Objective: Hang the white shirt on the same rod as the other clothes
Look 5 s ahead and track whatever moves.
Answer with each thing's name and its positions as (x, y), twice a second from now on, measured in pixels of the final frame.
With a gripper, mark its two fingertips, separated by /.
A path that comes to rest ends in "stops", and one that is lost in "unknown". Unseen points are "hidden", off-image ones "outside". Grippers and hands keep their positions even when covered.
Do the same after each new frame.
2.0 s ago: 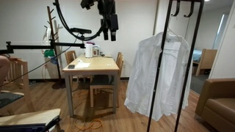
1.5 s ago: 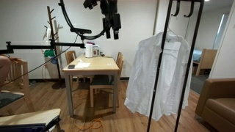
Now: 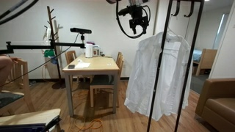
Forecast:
gripper: (145, 34)/(136, 34) (147, 34)/(139, 34) (149, 39)/(143, 39) (148, 42)/(144, 41) (146, 42)/(146, 42) (149, 41)/(148, 41) (155, 37)/(155, 37) (157, 35)/(157, 35) (154, 39)/(151, 39) (148, 41)/(143, 41) (142, 41)/(136, 41)

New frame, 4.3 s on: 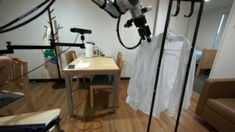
white shirt on hanger: (162, 74) (162, 75) (162, 75) (162, 75) (166, 75) (164, 76) (162, 76) (163, 76) (162, 77) (159, 75) (157, 74)
gripper: (150, 42)/(146, 42) (143, 41)/(138, 41) (145, 41)/(139, 40) (151, 44)/(146, 43) (148, 57)/(145, 54) (149, 55)/(147, 51) (151, 52)/(147, 49) (151, 51)/(148, 49) (150, 47)/(149, 46) (151, 44)/(151, 44) (155, 38)/(154, 37)

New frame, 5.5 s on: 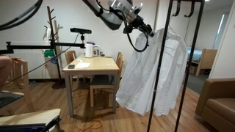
white shirt on hanger: (155, 72) (156, 70) (155, 68) (149, 72) (142, 77) (137, 81) (130, 83) (122, 82) (114, 81) (122, 80) (136, 75)
gripper: (153, 36)/(153, 36) (156, 35)/(156, 35) (155, 29)/(154, 29) (147, 30)/(147, 30) (144, 40)/(144, 40) (142, 42)/(142, 42) (136, 41)/(136, 41) (127, 41)/(127, 41) (123, 42)/(123, 42) (129, 40)/(129, 40) (142, 33)/(142, 33)

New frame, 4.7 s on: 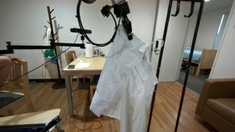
white shirt on hanger: (126, 80) (141, 73) (154, 73) (166, 69) (177, 67) (190, 66) (189, 68) (187, 68) (198, 71) (199, 72) (194, 72)
gripper: (131, 40)/(131, 39) (148, 31)/(147, 30) (155, 26)/(154, 26) (165, 14)/(164, 14) (170, 11)/(169, 11) (181, 9)/(180, 9) (181, 14)/(181, 14) (179, 19)/(178, 19) (178, 20)/(173, 19) outside (154, 10)/(145, 12)

